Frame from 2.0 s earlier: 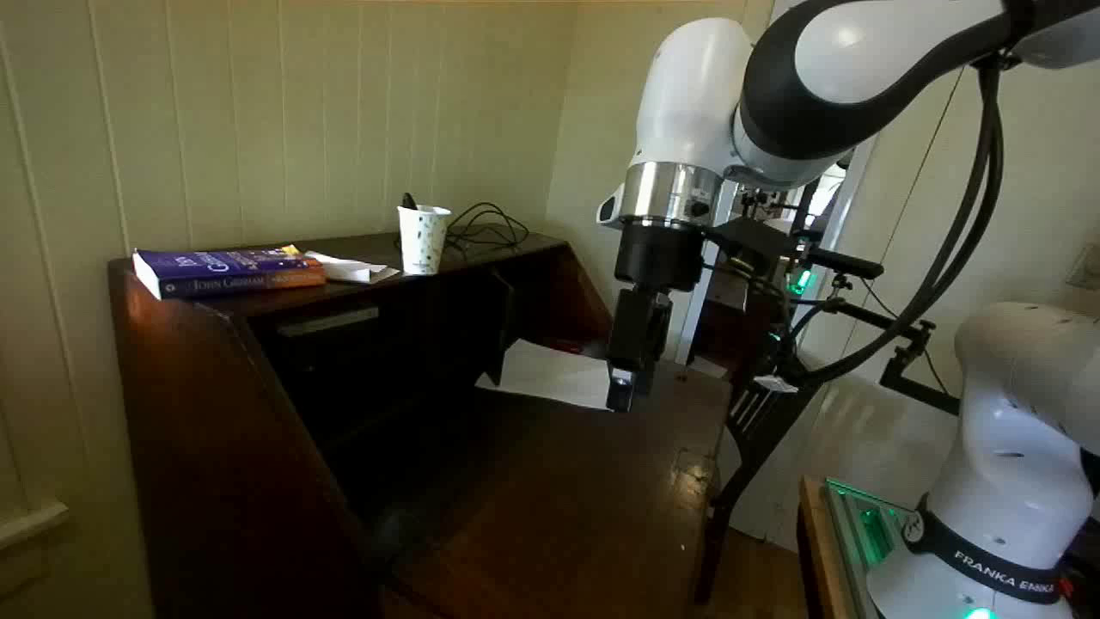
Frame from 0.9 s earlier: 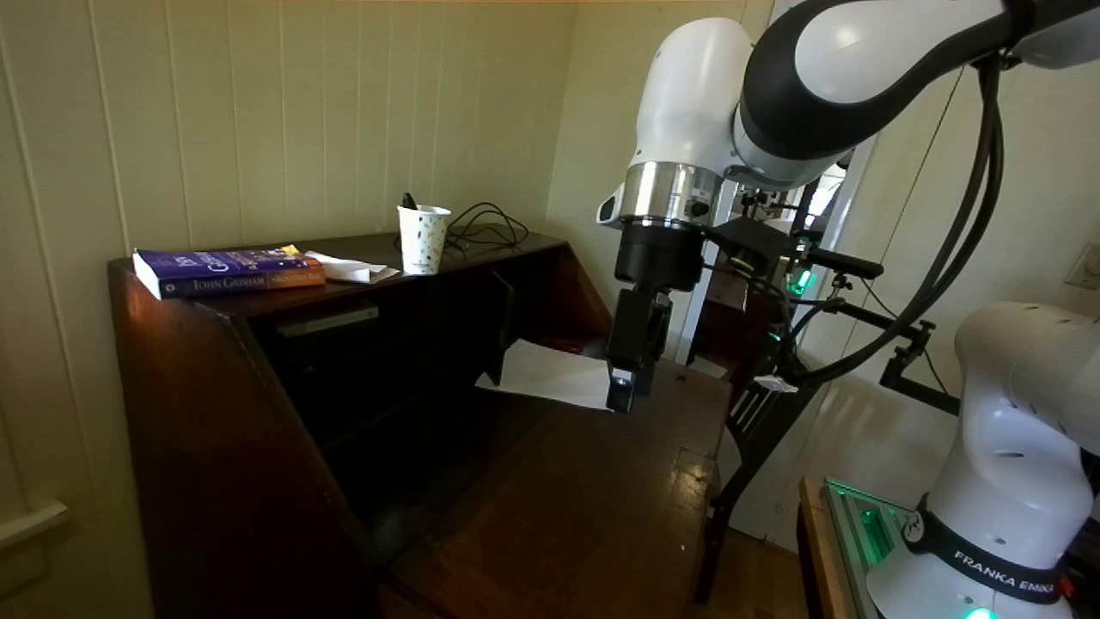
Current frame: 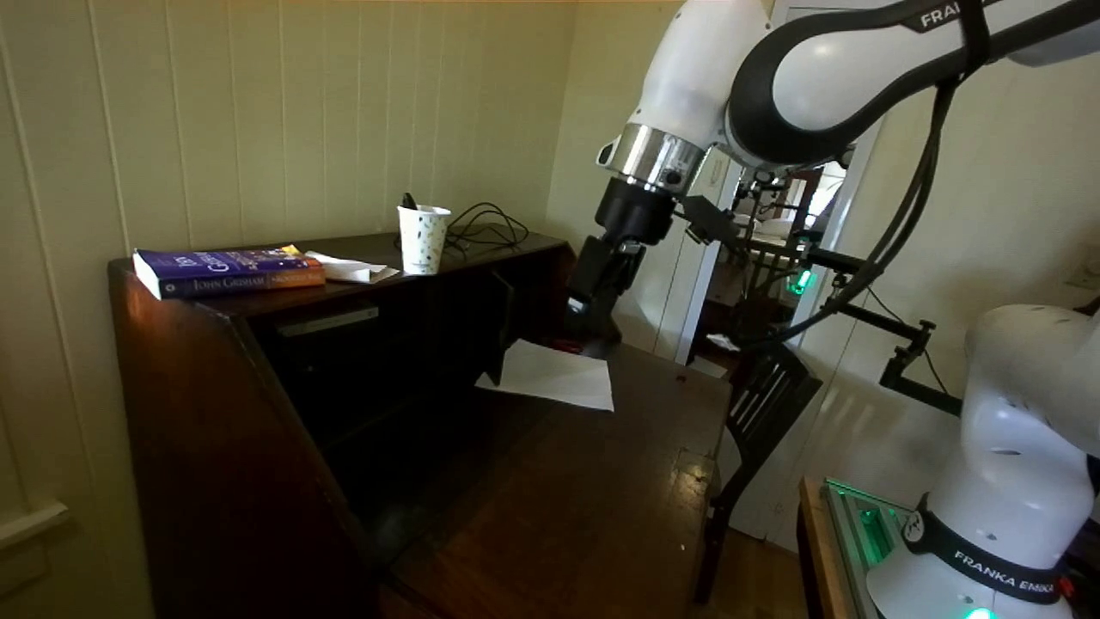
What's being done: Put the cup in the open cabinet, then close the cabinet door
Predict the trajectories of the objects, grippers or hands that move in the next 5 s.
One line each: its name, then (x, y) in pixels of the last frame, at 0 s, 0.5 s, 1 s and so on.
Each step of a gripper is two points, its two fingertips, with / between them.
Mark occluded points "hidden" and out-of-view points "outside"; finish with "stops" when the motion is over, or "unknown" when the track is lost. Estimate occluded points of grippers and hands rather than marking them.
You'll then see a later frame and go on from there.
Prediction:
gripper: (598, 320)/(570, 330) (580, 213)/(543, 221) (572, 198)/(532, 203) (569, 187)/(527, 188) (539, 172)/(494, 169) (519, 172)/(484, 177) (502, 173)/(477, 181) (501, 185)/(490, 198) (494, 187)/(490, 204) (477, 191)/(477, 217) (449, 186)/(449, 214)

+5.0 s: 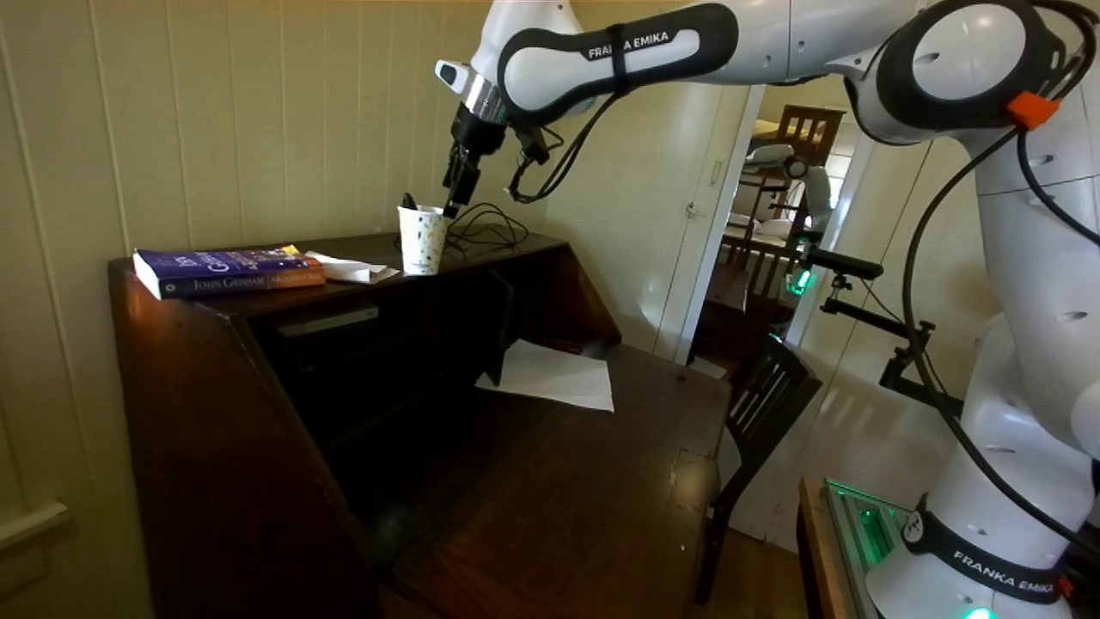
white patterned paper cup: (423, 239) (423, 239) (423, 239) (423, 234) (430, 248) (437, 263) (471, 294) (488, 313) (514, 306) (508, 312) (492, 305)
gripper: (449, 186)/(449, 214) (442, 205)/(443, 233) (433, 215)/(434, 232) (429, 213)/(429, 215) (428, 211)/(428, 211) (434, 226)/(433, 227) (469, 272)/(469, 273) (485, 294)/(484, 295) (507, 291)/(506, 292) (505, 303)/(504, 304) (479, 292)/(479, 293)

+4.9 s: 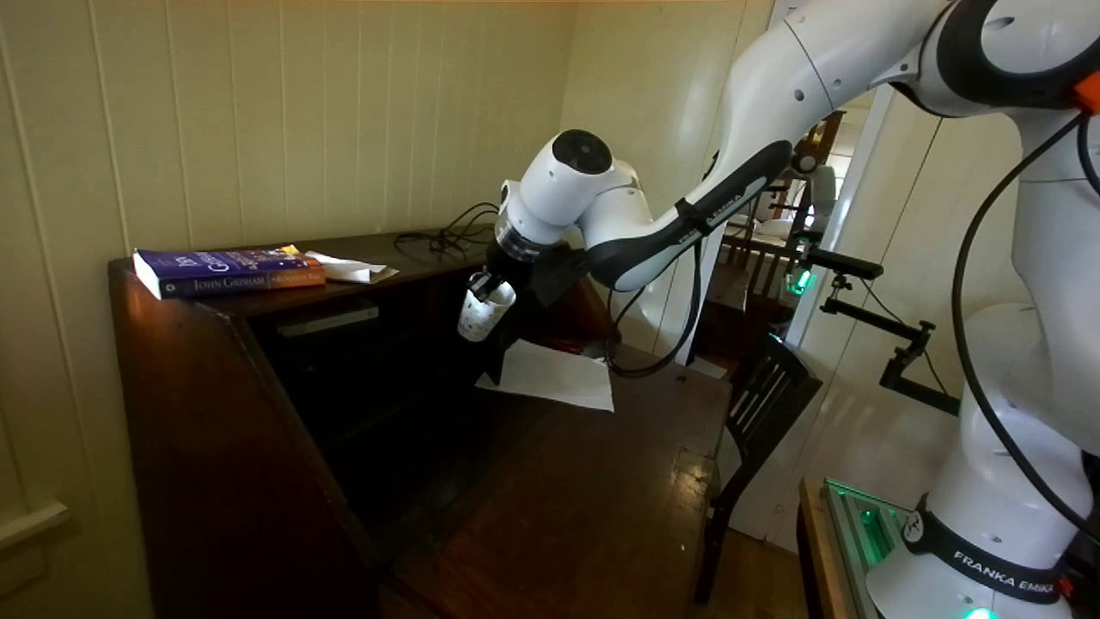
white patterned paper cup: (485, 308) (512, 298) (538, 304) (511, 329) (526, 376) (529, 336) (505, 322) (484, 314) (475, 314) (465, 317) (459, 327)
gripper: (480, 296)/(479, 297) (504, 285)/(503, 285) (532, 290)/(531, 290) (501, 315)/(500, 315) (530, 369)/(530, 370) (530, 327)/(529, 328) (504, 312)/(503, 313) (479, 304)/(479, 305) (474, 307)/(473, 307) (460, 311)/(459, 312) (456, 321)/(455, 322)

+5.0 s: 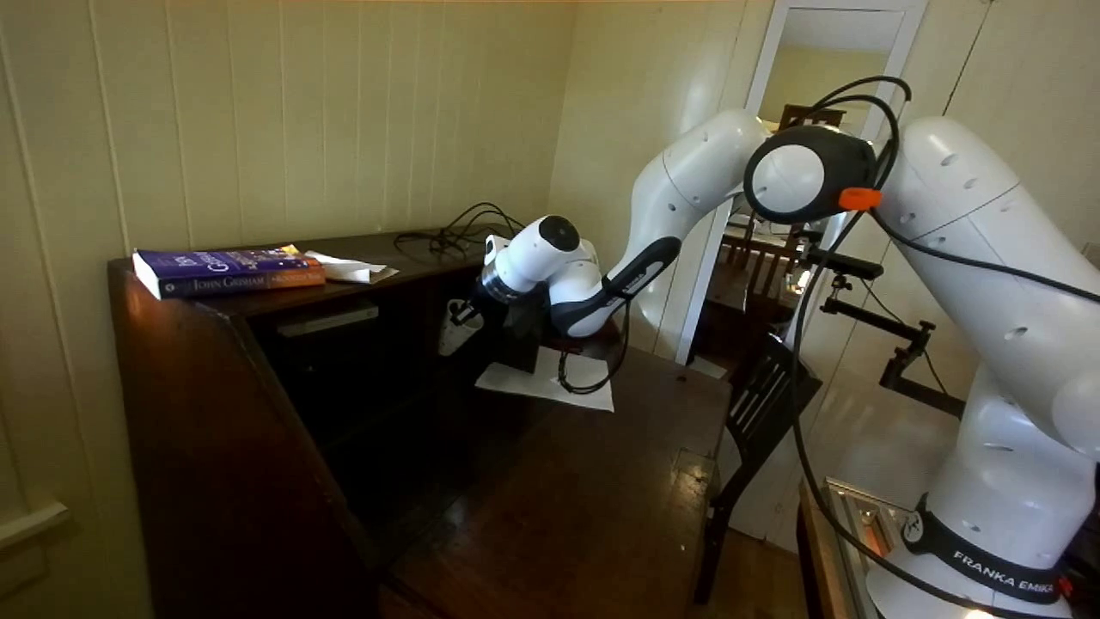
gripper: (456, 321)/(455, 322) (449, 322)/(449, 323) (455, 317)/(451, 320) (464, 294)/(448, 311) (470, 286)/(446, 309) (497, 310)/(468, 332) (544, 337)/(517, 359) (603, 333)/(577, 352) (627, 283)/(599, 298) (604, 276)/(575, 284) (587, 267)/(558, 269)

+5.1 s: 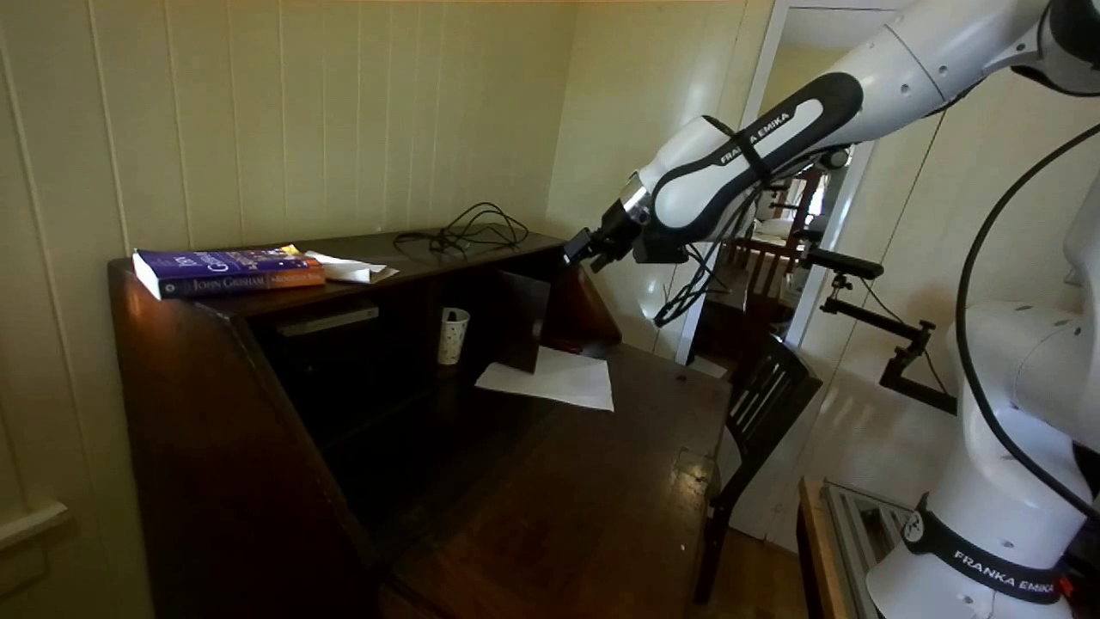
dark wooden cabinet door: (517, 320) (517, 320) (517, 320) (517, 320) (517, 320) (517, 320) (517, 320) (517, 320) (517, 320) (502, 325) (489, 326)
gripper: (591, 269)/(562, 270) (604, 272)/(578, 269) (609, 287)/(588, 288) (630, 270)/(613, 278) (610, 259)/(594, 272) (577, 264)/(556, 274) (562, 270)/(537, 274) (552, 279)/(526, 279) (545, 283)/(521, 281) (517, 283)/(496, 277) (489, 281)/(469, 272)

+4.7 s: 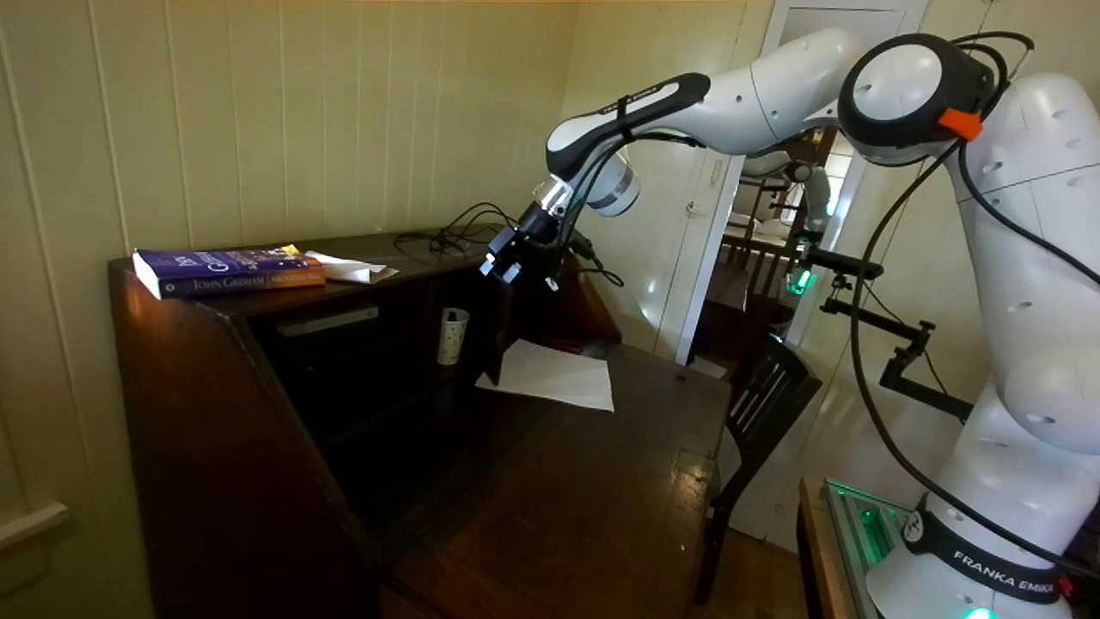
dark wooden cabinet door: (497, 327) (485, 325) (473, 323) stops
gripper: (506, 282)/(485, 275) (485, 283)/(466, 274) (472, 285)/(456, 279) (474, 275)/(462, 269) (521, 267)/(501, 262) (564, 279)/(540, 281) (547, 252)/(525, 258) (531, 261)/(510, 268) (535, 312)/(514, 326) (522, 324)/(501, 340) (509, 316)/(487, 330)

